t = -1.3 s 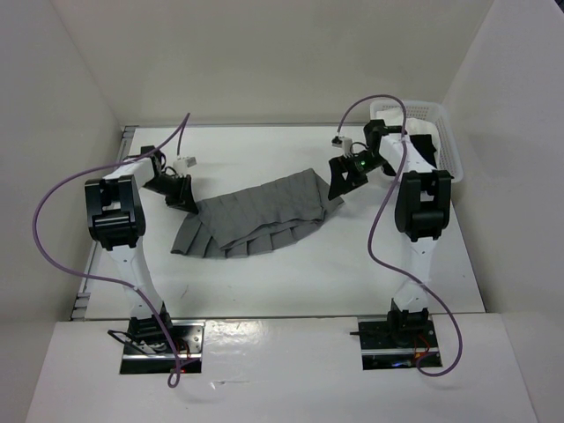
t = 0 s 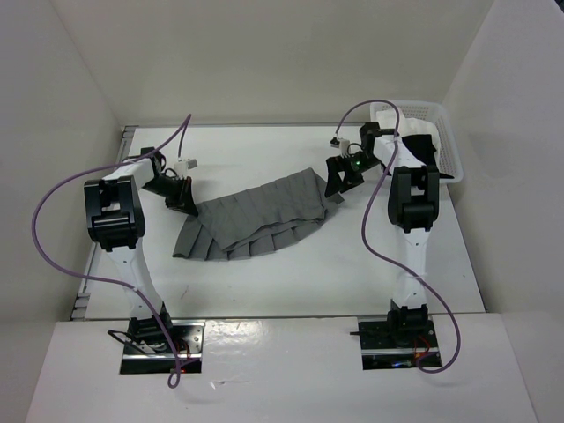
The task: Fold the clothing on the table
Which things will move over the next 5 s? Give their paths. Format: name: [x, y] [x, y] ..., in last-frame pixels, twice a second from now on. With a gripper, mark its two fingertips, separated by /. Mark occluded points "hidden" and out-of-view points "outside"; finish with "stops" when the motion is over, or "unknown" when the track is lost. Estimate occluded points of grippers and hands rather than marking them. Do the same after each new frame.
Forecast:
grey pleated skirt: [256, 218] [256, 218] [255, 218] [253, 219] [251, 221] [257, 216] [267, 209] [271, 208] [268, 211] [264, 217] [261, 221]
robot's left gripper: [197, 214]/[197, 214] [197, 214]/[197, 214] [197, 216]/[197, 216] [197, 218]/[197, 218] [197, 219]/[197, 219] [199, 218]/[199, 218] [220, 218]/[220, 218] [227, 218]/[227, 218] stops
robot's right gripper: [326, 196]/[339, 193] [324, 198]/[337, 195] [317, 200]/[329, 197] [313, 203]/[323, 200] [314, 208]/[316, 208] [318, 200]/[319, 200] [318, 177]/[318, 177] [309, 173]/[309, 172] [282, 176]/[283, 175] [262, 190]/[263, 189] [249, 214]/[249, 213]

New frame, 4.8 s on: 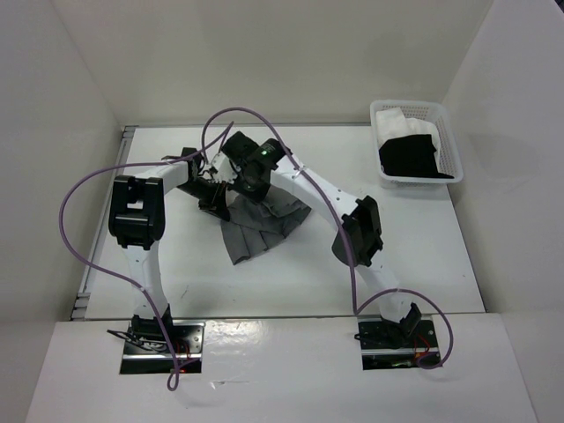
robot's left gripper: [230, 219]/[230, 219] [230, 219]/[230, 219] [228, 219]/[228, 219] [158, 191]/[166, 191] [211, 206]/[215, 207] [226, 229]/[228, 228] [223, 240]/[224, 239] [160, 165]/[171, 170] [100, 229]/[124, 216] [87, 231]/[112, 217] [89, 231]/[113, 217]
robot's right gripper: [255, 203]/[256, 202] [241, 226]/[247, 211] [233, 226]/[241, 204] [260, 213]/[270, 192] [315, 194]/[330, 180] [311, 200]/[325, 187] [310, 202]/[324, 189] [353, 183]/[376, 173] [405, 210]/[434, 213] stops

